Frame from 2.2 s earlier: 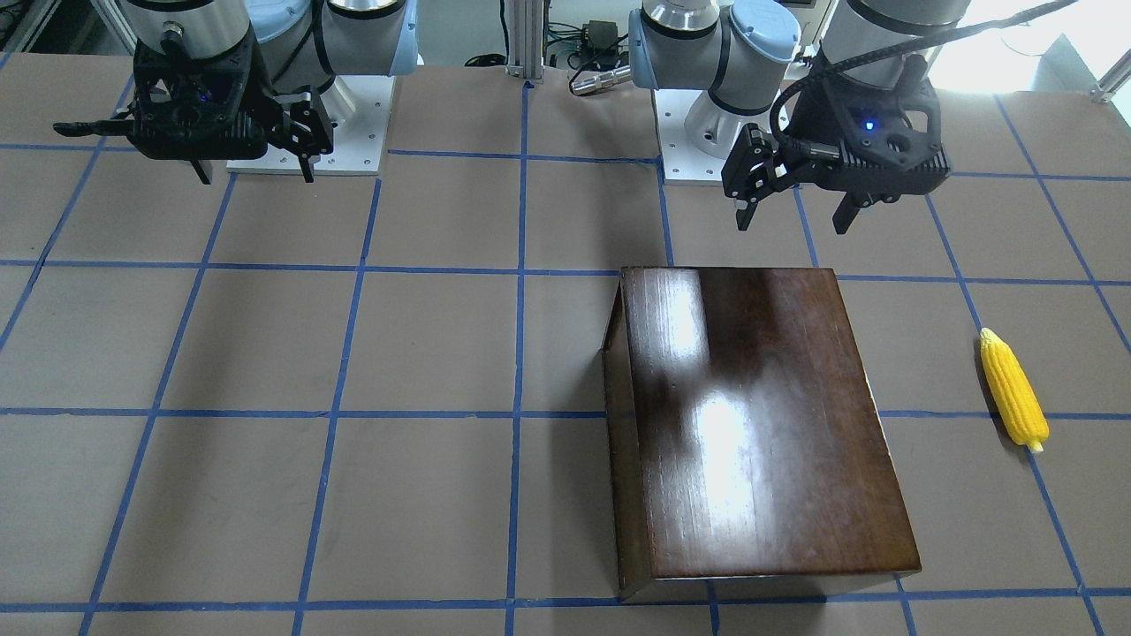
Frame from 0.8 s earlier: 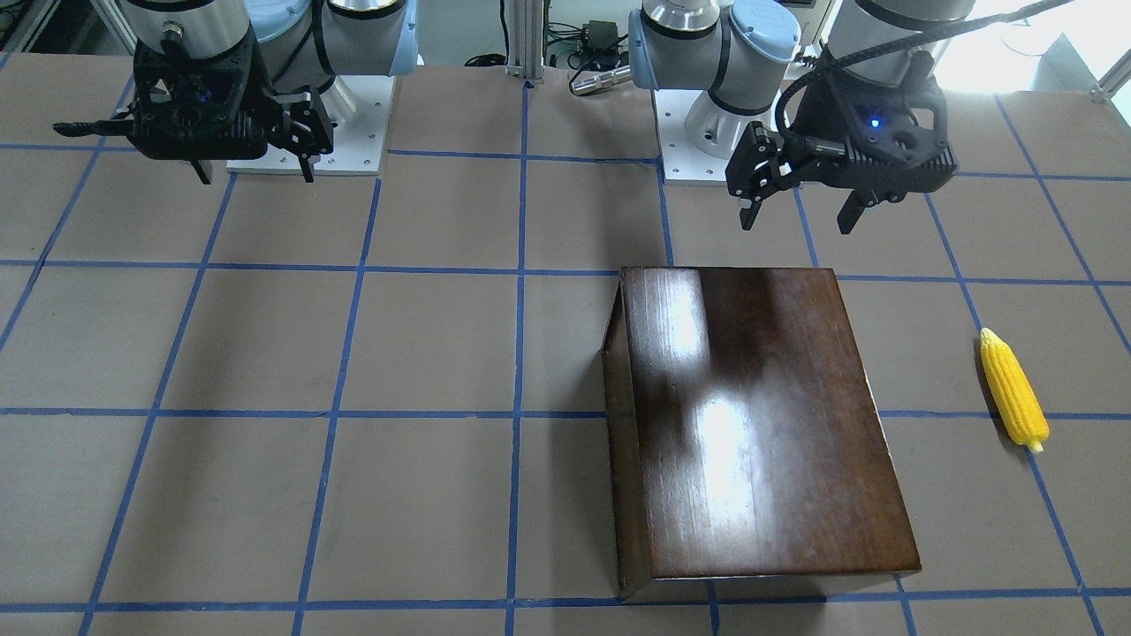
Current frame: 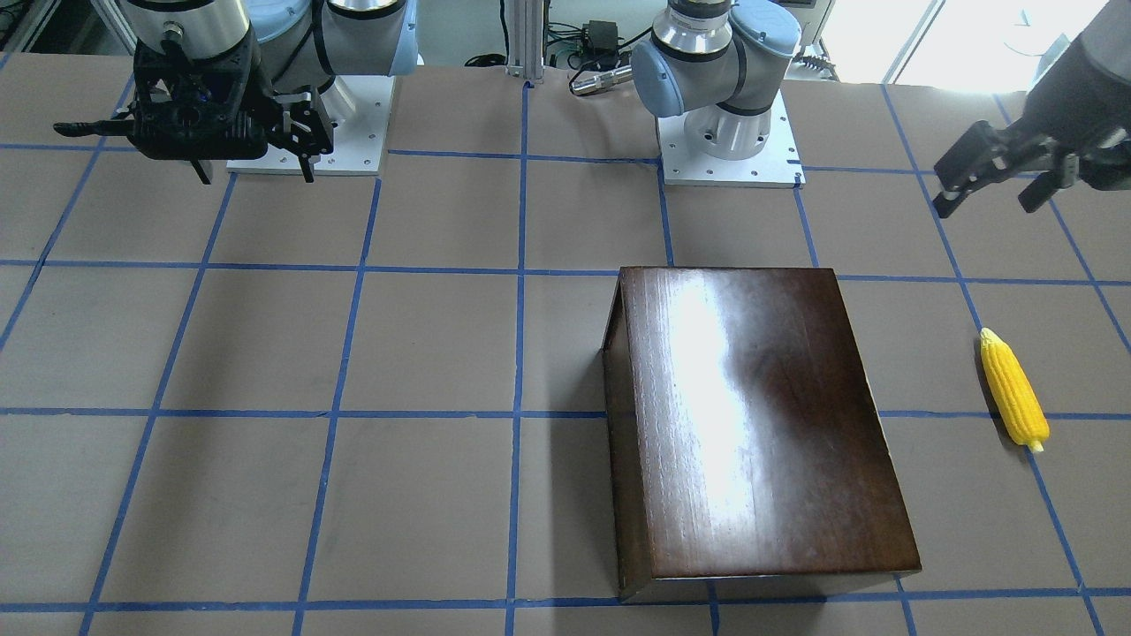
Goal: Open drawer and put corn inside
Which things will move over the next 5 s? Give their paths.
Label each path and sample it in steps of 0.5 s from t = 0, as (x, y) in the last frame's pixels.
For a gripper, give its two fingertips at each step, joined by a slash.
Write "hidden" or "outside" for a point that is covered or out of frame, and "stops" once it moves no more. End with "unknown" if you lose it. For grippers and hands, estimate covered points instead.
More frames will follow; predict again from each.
robot's left gripper: (1013, 209)/(933, 214) (1124, 215)/(1049, 217) outside/(1070, 291) (1097, 375)/(1042, 368) (998, 421)/(957, 409) (940, 433)/(901, 419) (919, 441)/(881, 427) (905, 444)/(868, 431) (897, 448)/(861, 436) (901, 448)/(864, 436) (917, 443)/(879, 431)

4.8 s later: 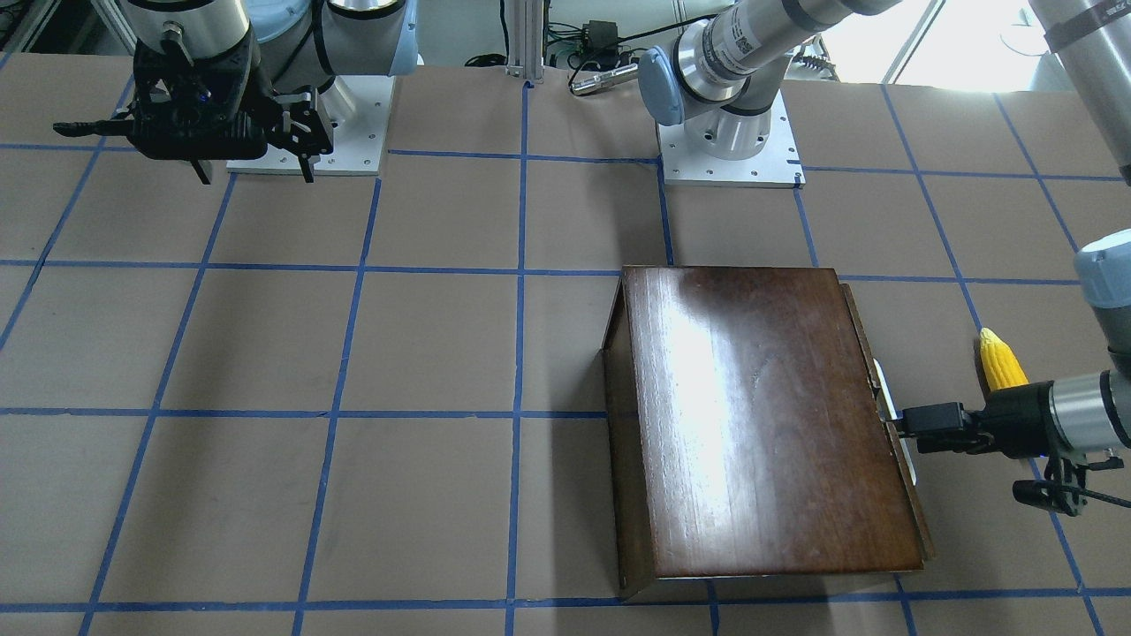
wooden drawer with metal handle: (783, 422) (801, 422) (820, 422) (837, 422) (852, 422) (857, 422) stops
robot's left gripper: (913, 444)/(875, 432) (935, 435)/(898, 426) (953, 429)/(916, 420) (969, 421)/(932, 414) (986, 413)/(950, 408) (995, 409)/(958, 404) (1012, 401)/(973, 396) (1065, 365)/(1015, 360) (1097, 366)/(1041, 365) (1089, 384)/(1029, 387) (1051, 394)/(995, 396)

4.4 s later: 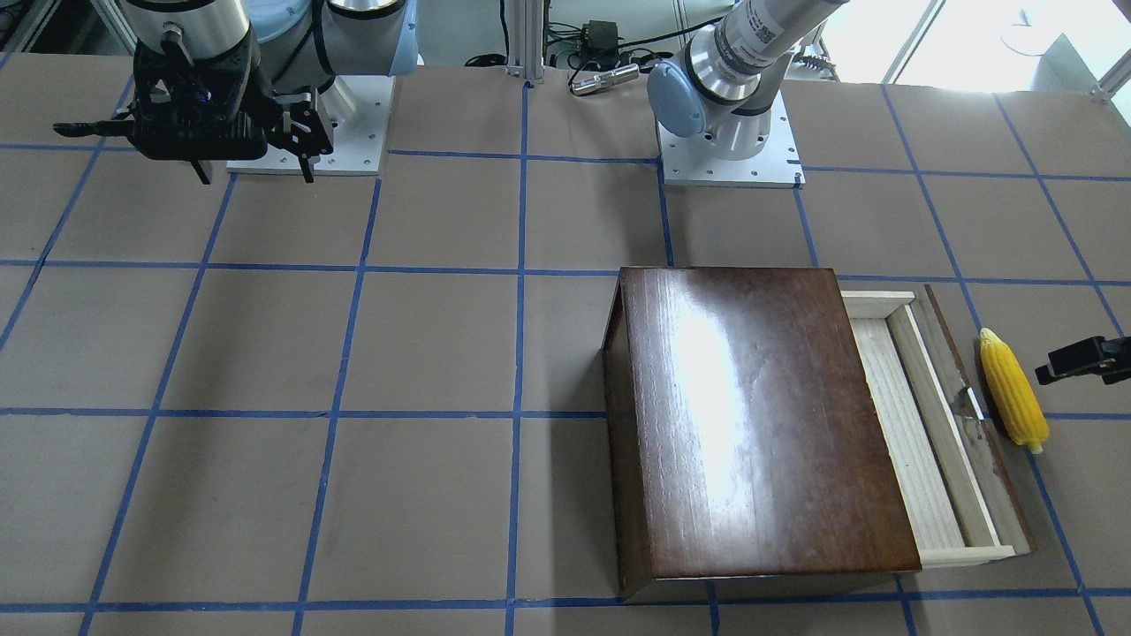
yellow corn cob: (1013, 389) (1013, 389) (1013, 389) (1013, 389) (1013, 389) (1013, 388) (1038, 371) (1064, 354) (1061, 347) (971, 373) (925, 383)
robot's left gripper: (1092, 383)/(1032, 385) (1057, 393)/(999, 395) (1033, 402)/(980, 402) (1019, 404)/(985, 403) (1009, 404)/(992, 404) (1011, 404)/(993, 403) (1039, 391)/(1020, 391) (1081, 357)/(1059, 356) (1063, 369)/(1039, 367) (963, 394)/(939, 393) (914, 403)/(892, 403)

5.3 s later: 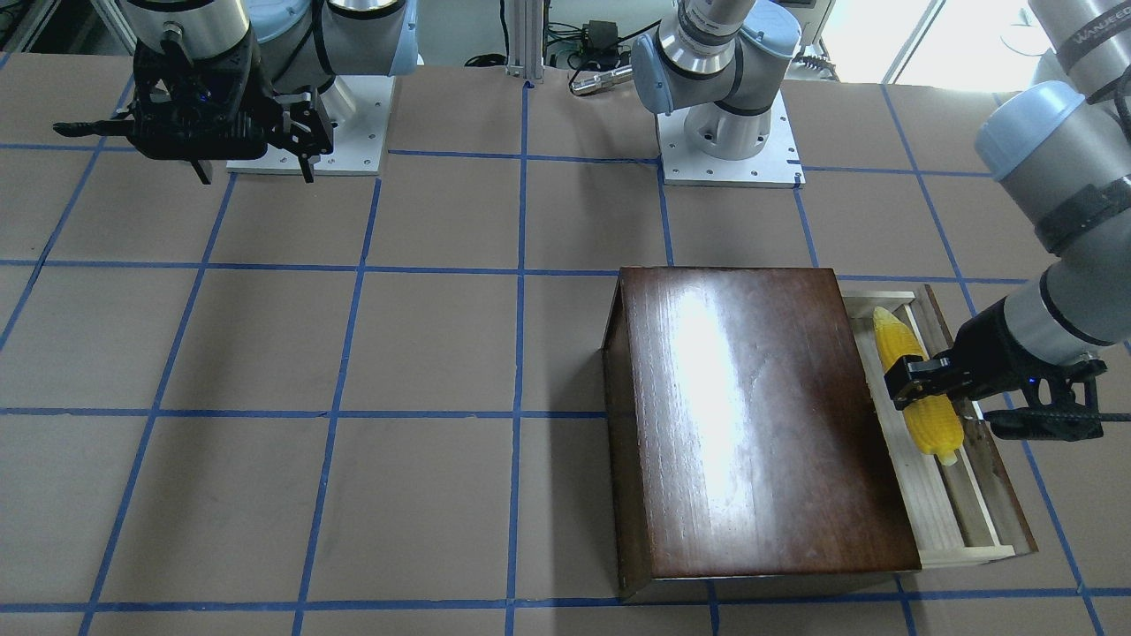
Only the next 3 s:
yellow corn cob: (917, 383) (898, 411) (894, 425) stops
robot's left gripper: (914, 403)/(892, 403) (932, 389)/(888, 389) (960, 305)/(883, 302) (937, 223)/(857, 216) (847, 221)/(764, 217) (820, 217)/(736, 214) (823, 214)/(739, 211)

